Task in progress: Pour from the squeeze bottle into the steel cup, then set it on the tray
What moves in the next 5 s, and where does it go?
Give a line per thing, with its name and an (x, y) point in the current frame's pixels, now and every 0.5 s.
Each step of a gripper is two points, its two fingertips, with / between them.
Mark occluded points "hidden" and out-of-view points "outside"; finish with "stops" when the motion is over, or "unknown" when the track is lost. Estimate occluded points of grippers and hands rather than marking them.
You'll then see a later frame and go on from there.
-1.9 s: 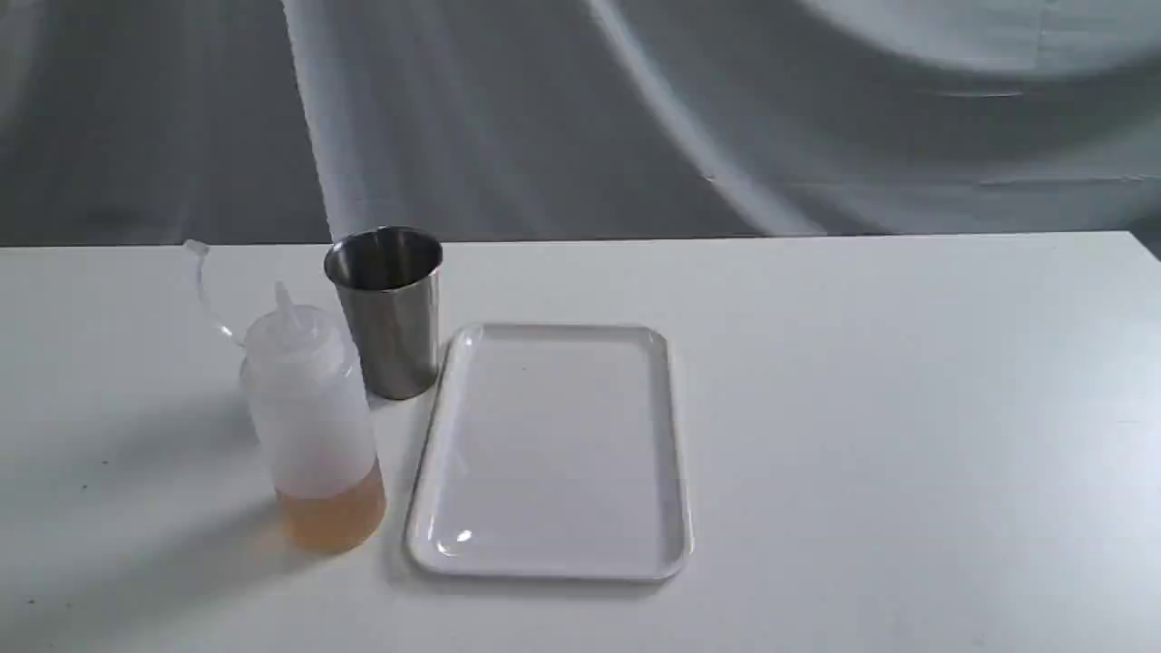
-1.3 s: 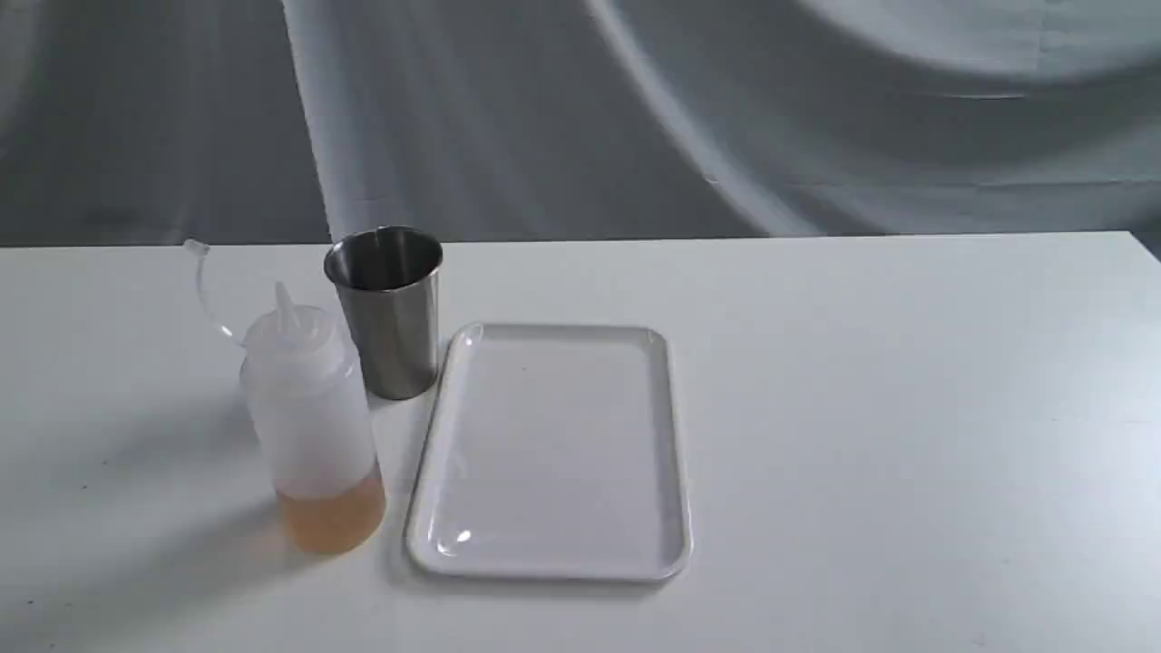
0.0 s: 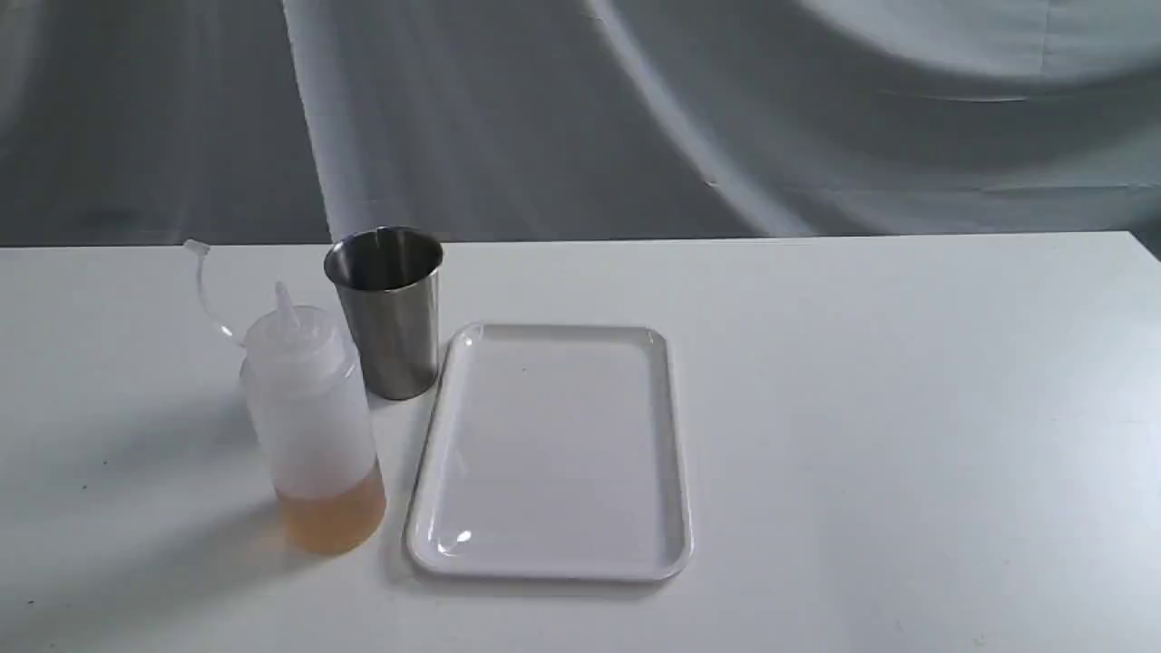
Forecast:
robot's right gripper: outside outside outside (628, 145)/(628, 145) (465, 268)/(465, 268) (479, 358)/(479, 358) (430, 401)/(434, 398) (371, 504)/(498, 394) (332, 471)/(467, 381) (302, 497)/(428, 396) (294, 479)/(416, 385)

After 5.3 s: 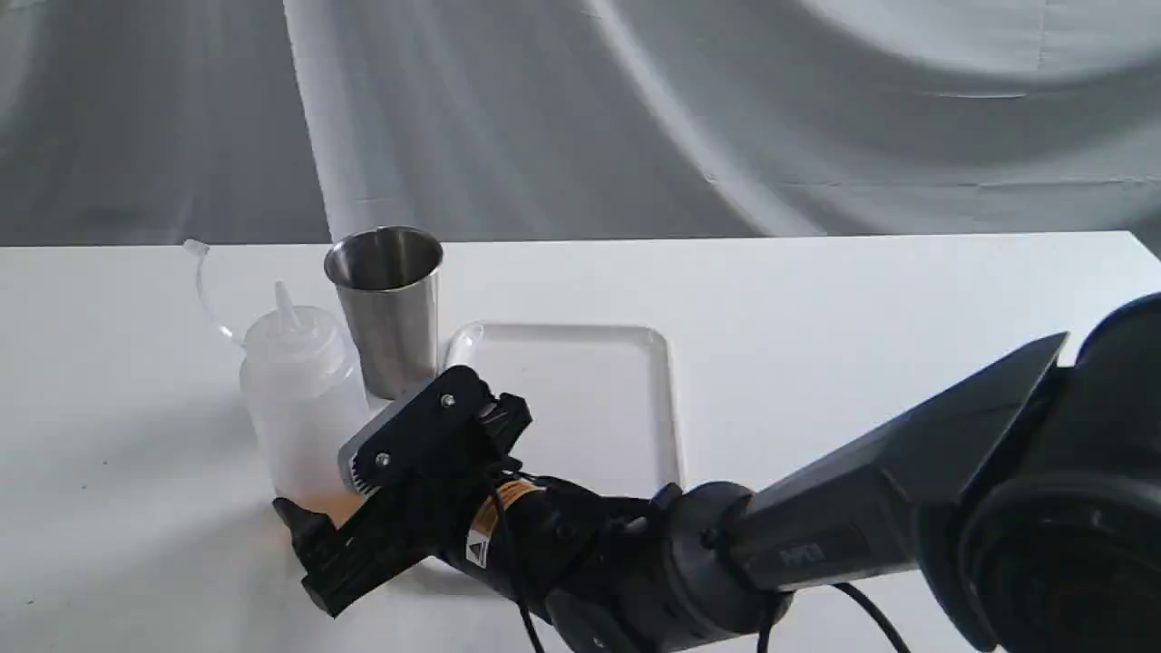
translucent squeeze bottle: (312, 428) (312, 428) (312, 428) (312, 428) (313, 423) (317, 417) (305, 377) (282, 307) (335, 183) (434, 76) (498, 80)
robot's right gripper: (291, 510)/(408, 408) (276, 507)/(393, 409) (269, 509)/(383, 415) (254, 487)/(370, 396) (247, 484)/(361, 395) (268, 471)/(345, 409) (256, 453)/(331, 385) (232, 380)/(314, 306) (217, 211)/(321, 128) (369, 96)/(476, 21) (462, 112)/(561, 55)

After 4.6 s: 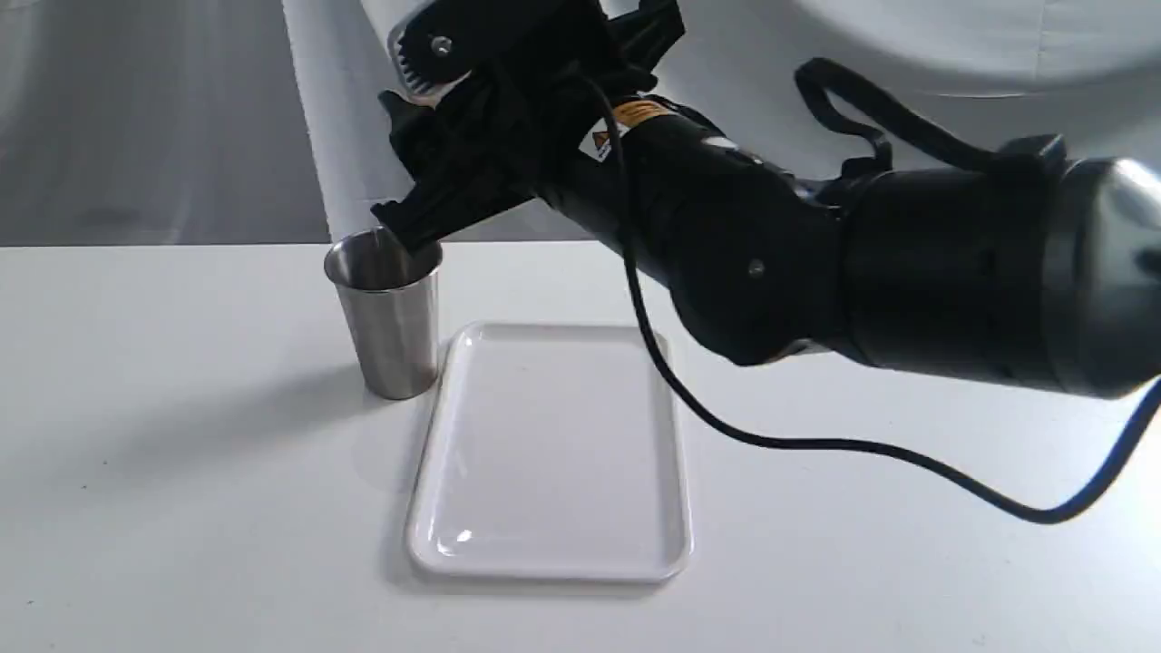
translucent squeeze bottle: (453, 54) (509, 86) (565, 118) (568, 140) (548, 167) (547, 182) (556, 171) (562, 184) (559, 189) (551, 169) (562, 96)
robot's right gripper: (396, 107)/(497, 28) (472, 102)/(572, 53) (559, 178)/(638, 112) (549, 226)/(609, 154) (559, 252)/(598, 170) (568, 266)/(594, 179) (550, 258)/(597, 186) (573, 276)/(611, 202) (564, 258)/(599, 182) (561, 244)/(597, 168) (585, 179)/(614, 94)

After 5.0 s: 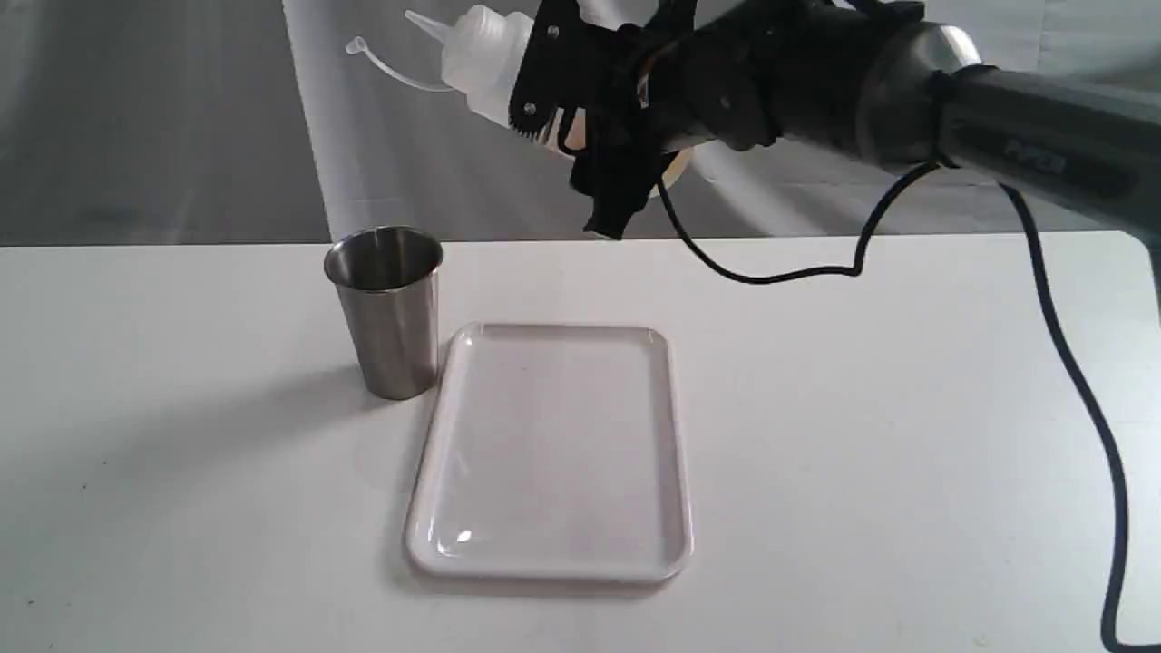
translucent squeeze bottle: (562, 96) (559, 116) (550, 120) (566, 100) (567, 118) (559, 115) (558, 108) (560, 102) (561, 94) stops
robot's right gripper: (585, 179)/(614, 94) (600, 180)/(613, 90) (601, 173)/(595, 81) (623, 148)/(622, 55) (632, 151)/(617, 60) (624, 140)/(603, 51) (632, 117)/(601, 28) (627, 114)/(596, 26) (628, 105)/(595, 18) (628, 93)/(591, 7) (617, 99)/(590, 9)

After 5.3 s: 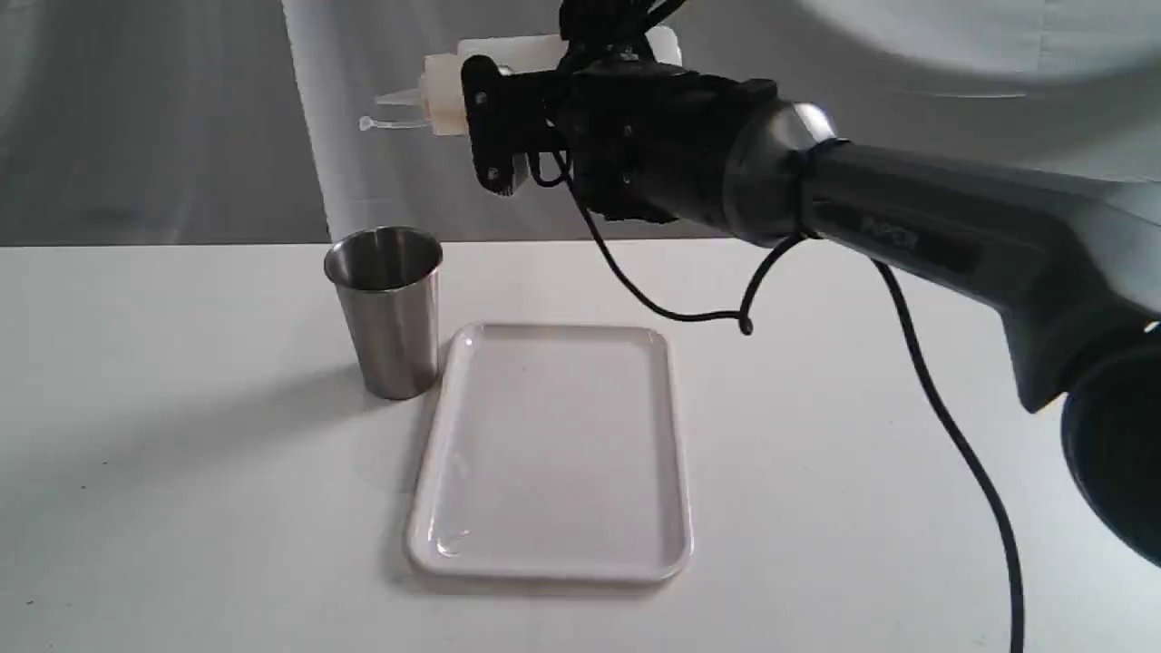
translucent squeeze bottle: (550, 85) (533, 91) (520, 95) (507, 99) (506, 129) (525, 106) (566, 104) (564, 153) (551, 212) (540, 270) (539, 323)
robot's right gripper: (607, 117)/(600, 23) (563, 148)/(607, 68) (525, 96)/(591, 26) (475, 173)/(543, 109) (459, 221)/(531, 161) (469, 191)/(546, 138) (488, 166)/(572, 142) (492, 220)/(573, 187) (478, 281)/(553, 240) (471, 344)/(541, 298) (473, 391)/(540, 345)

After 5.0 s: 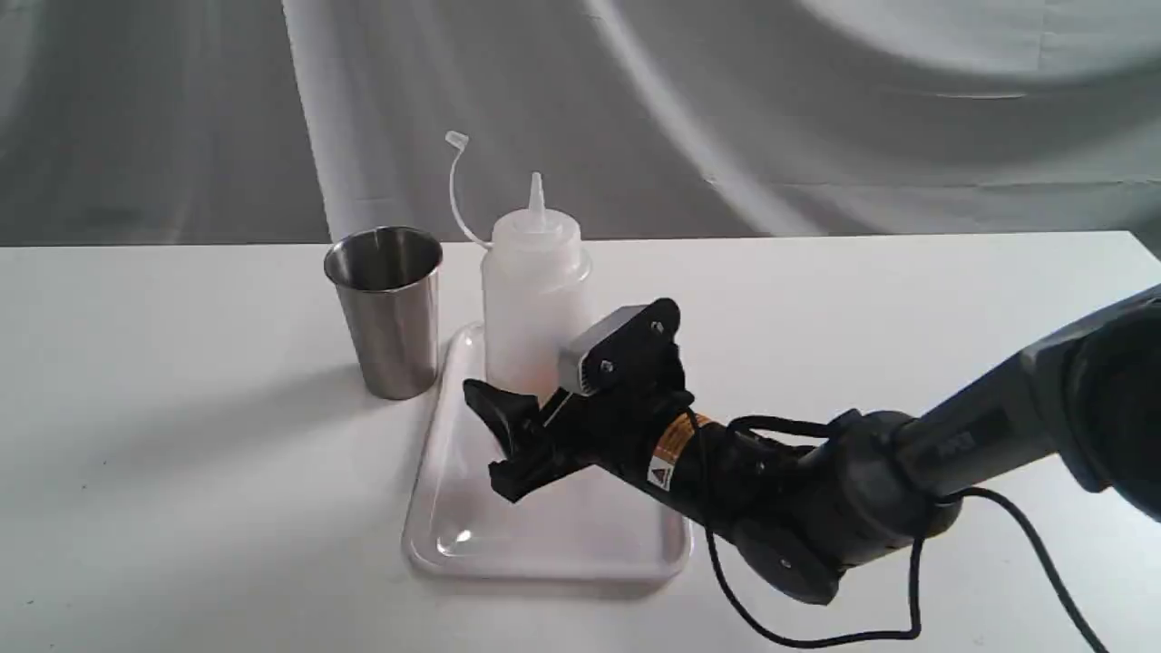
translucent squeeze bottle: (539, 323) (546, 352) (548, 368) (550, 367) (557, 365) stops
robot's right gripper: (473, 391)/(540, 345) (486, 414)/(552, 369) (489, 429)/(554, 383) (494, 426)/(560, 380) (500, 423)/(566, 379) (500, 425)/(567, 381) (500, 426)/(567, 382) (500, 425)/(567, 382) (493, 439)/(578, 383) (488, 442)/(583, 386) (484, 433)/(583, 384)

